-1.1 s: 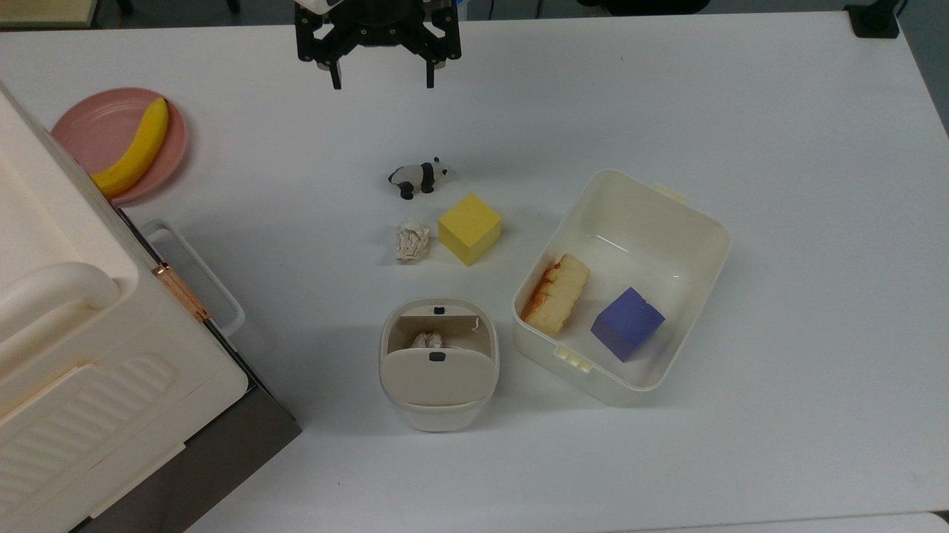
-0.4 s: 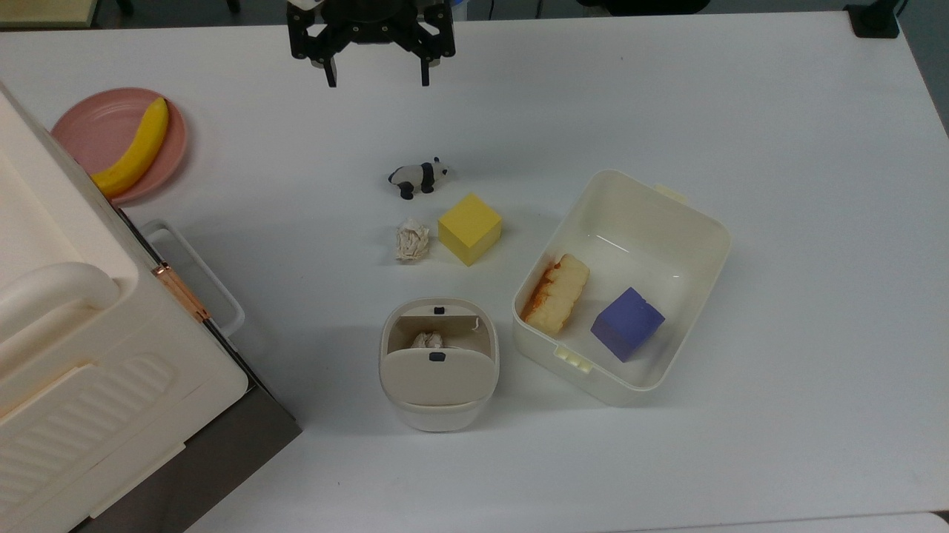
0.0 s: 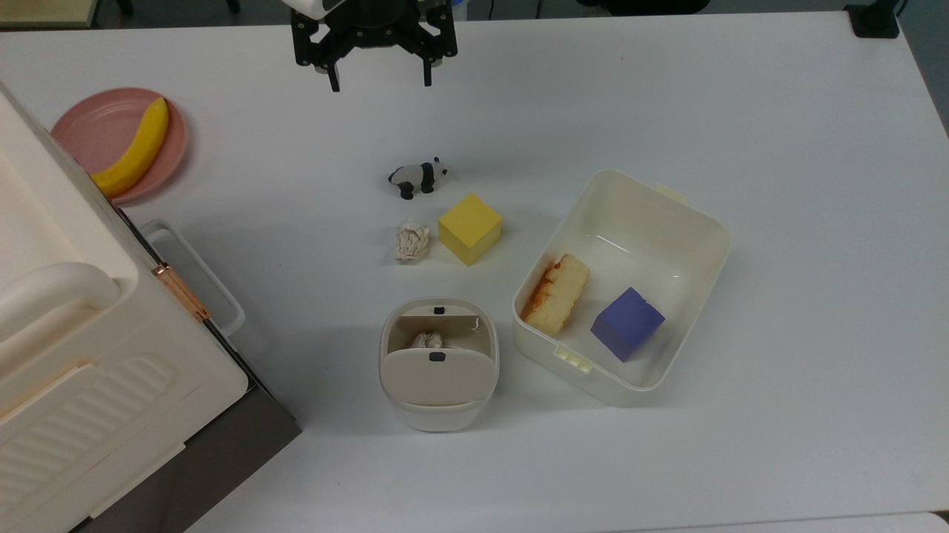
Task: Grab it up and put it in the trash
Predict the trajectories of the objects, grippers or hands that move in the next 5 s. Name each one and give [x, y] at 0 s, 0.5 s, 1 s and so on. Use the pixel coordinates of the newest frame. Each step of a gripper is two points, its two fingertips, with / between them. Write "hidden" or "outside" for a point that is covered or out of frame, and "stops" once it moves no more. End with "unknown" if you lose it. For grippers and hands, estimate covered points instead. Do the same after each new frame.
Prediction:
crumpled white paper ball: [412, 241] [412, 241] [412, 241] [412, 241] [412, 242] [410, 245] [413, 251] [423, 259] [429, 322] [433, 349] hidden
gripper: [340, 86]/[423, 81] [346, 98]/[426, 90] [349, 119]/[427, 111] [367, 195]/[431, 187] [377, 223]/[419, 216] [388, 234]/[417, 230] [409, 240]/[410, 240] [428, 245]/[429, 244] [433, 306]/[438, 306] [418, 306]/[480, 309] [394, 266]/[476, 271]

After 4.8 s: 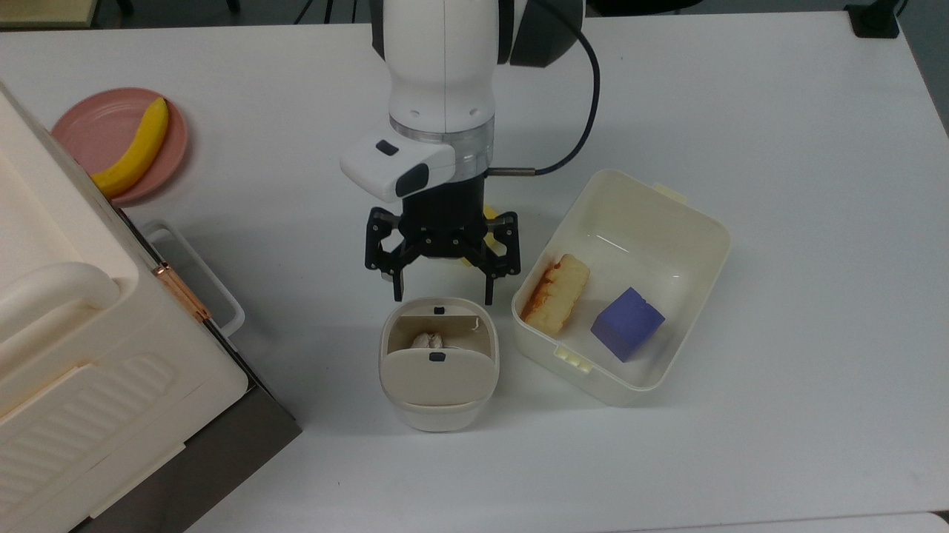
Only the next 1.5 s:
gripper: [404, 296]/[486, 300] [376, 171]/[458, 174] [364, 84]/[446, 83] unknown

